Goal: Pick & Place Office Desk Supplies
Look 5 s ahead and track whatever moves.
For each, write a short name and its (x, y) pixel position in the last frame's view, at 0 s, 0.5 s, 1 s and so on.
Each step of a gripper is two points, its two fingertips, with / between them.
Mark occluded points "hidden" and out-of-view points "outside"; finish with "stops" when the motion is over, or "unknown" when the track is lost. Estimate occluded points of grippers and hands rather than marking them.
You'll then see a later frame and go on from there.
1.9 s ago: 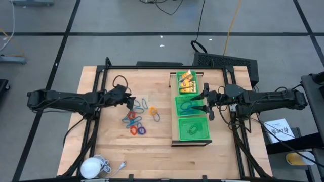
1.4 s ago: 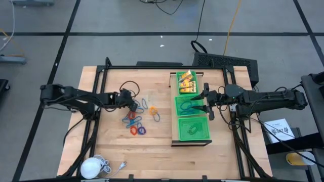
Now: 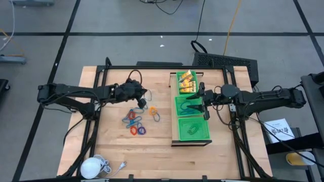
blue rubber band: (147, 95) (159, 98) (166, 101) (171, 105) (179, 104) (182, 103) (181, 102) (180, 101) (191, 100) (192, 102) (190, 106)
robot's left gripper: (147, 90)/(147, 90) (158, 90)/(158, 90) (170, 96)/(170, 96) (172, 98)/(172, 98) (181, 100)/(181, 100) (181, 100)/(181, 100) (180, 96)/(180, 99) (168, 87)/(170, 98) (153, 88)/(156, 96) (143, 87)/(146, 93) (144, 87)/(147, 94)
robot's right gripper: (187, 106)/(186, 99) (182, 106)/(181, 100) (179, 106)/(178, 97) (175, 109)/(173, 99) (173, 109)/(171, 100) (173, 106)/(173, 104) (173, 105)/(173, 105) (176, 103)/(176, 103) (186, 102)/(186, 102) (187, 104)/(187, 103) (187, 105)/(187, 101)

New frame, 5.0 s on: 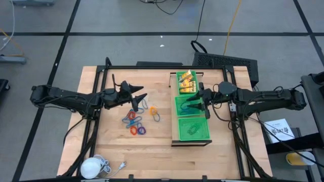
red coiled hair tie: (132, 115) (132, 115) hidden hidden (132, 115) (133, 114) (133, 114) (134, 113) (136, 114) (139, 116) (139, 116)
robot's left gripper: (144, 87)/(147, 94) (143, 93)/(146, 99) (132, 107)/(136, 111) (127, 112)/(132, 117) (129, 114)/(131, 116) (135, 113)/(135, 113) (139, 108)/(139, 109) (132, 111)/(133, 112) (132, 112)/(135, 115) (142, 116)/(143, 119) (137, 109)/(139, 112)

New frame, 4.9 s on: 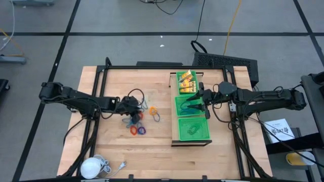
blue rubber band: (138, 110) (139, 110) (139, 110) (139, 110) (139, 109) (140, 109) (145, 108) (151, 104) (158, 100) (163, 101) (165, 102)
blue rubber band: hidden (138, 112) (138, 111) (138, 111) (138, 111) (139, 111) (145, 112) (147, 112) (147, 113) stops
robot's left gripper: (139, 109)/(141, 112) (132, 108)/(134, 111) (131, 107)/(135, 110) (134, 107)/(137, 110) (133, 108)/(137, 112) (135, 110)/(135, 110) (142, 106)/(142, 106) (147, 102)/(147, 102) (158, 93)/(158, 93) (164, 95)/(164, 95) (168, 97)/(168, 98)
robot's right gripper: (188, 106)/(187, 100) (188, 106)/(187, 100) (188, 106)/(187, 100) (188, 106)/(187, 100) (188, 106)/(187, 100) (188, 106)/(187, 100) (188, 106)/(187, 100) (186, 103)/(185, 98) (177, 103)/(176, 96) (168, 103)/(166, 93) (165, 103)/(164, 95)

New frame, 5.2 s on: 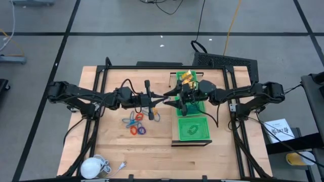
blue rubber band: (166, 102) (167, 100) (170, 100) (180, 103) (185, 104) (186, 106) stops
robot's left gripper: (168, 97)/(168, 98) (168, 97)/(168, 98) (163, 88)/(166, 97) (152, 86)/(156, 96) (153, 87)/(157, 95) (152, 87)/(156, 95) (146, 94)/(150, 101) (142, 98)/(148, 101) (140, 102)/(146, 105) (142, 103)/(142, 103) (146, 93)/(146, 93)
robot's right gripper: (165, 102)/(164, 95) (164, 102)/(164, 101) (166, 102)/(166, 102) (180, 105)/(180, 105) (184, 103)/(184, 103) (187, 108)/(186, 102) (193, 105)/(192, 98) (194, 101)/(193, 94) stops

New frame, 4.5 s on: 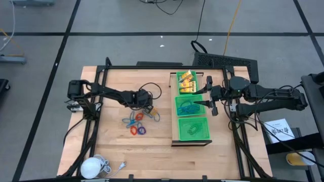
blue rubber band: hidden hidden (158, 97) (163, 98) (165, 99) (165, 99) (165, 98) (167, 98) (181, 103) (189, 107) (191, 107)
robot's left gripper: (142, 103)/(142, 103) (146, 93)/(146, 93) (159, 94)/(159, 94) (164, 96)/(164, 97) (165, 98)/(165, 98) (165, 98)/(165, 98) (165, 98)/(165, 98) (163, 92)/(164, 99) (150, 89)/(152, 99) (146, 88)/(148, 96) (146, 90)/(149, 97)
robot's right gripper: (194, 102)/(193, 95) (192, 102)/(192, 95) (188, 101)/(188, 94) (174, 104)/(173, 95) (164, 104)/(163, 96) (162, 103)/(162, 98) (162, 101)/(162, 101) (162, 101)/(162, 101) (176, 102)/(176, 102) (189, 108)/(189, 108) (188, 106)/(188, 106)

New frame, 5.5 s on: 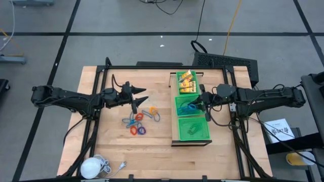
red coiled hair tie: (139, 117) (139, 117) (139, 117) (139, 117) (139, 116) (139, 116) (140, 117) (147, 114) (156, 107) (168, 110) (173, 109)
robot's left gripper: (146, 90)/(149, 97) (146, 90)/(149, 97) (147, 96)/(148, 103) (142, 114)/(145, 119) (140, 117)/(143, 121) (140, 118)/(142, 121) (142, 119)/(142, 120) (147, 118)/(147, 118) (155, 108)/(154, 109) (169, 114)/(169, 116) (172, 113)/(172, 114)
robot's right gripper: (188, 106)/(188, 105) (188, 108)/(188, 103) (189, 109)/(188, 103) (189, 109)/(188, 103) (189, 109)/(188, 103) (189, 109)/(188, 103) (189, 109)/(188, 103) (188, 109)/(187, 103) (181, 107)/(181, 100) (175, 107)/(174, 101) (174, 112)/(172, 106)

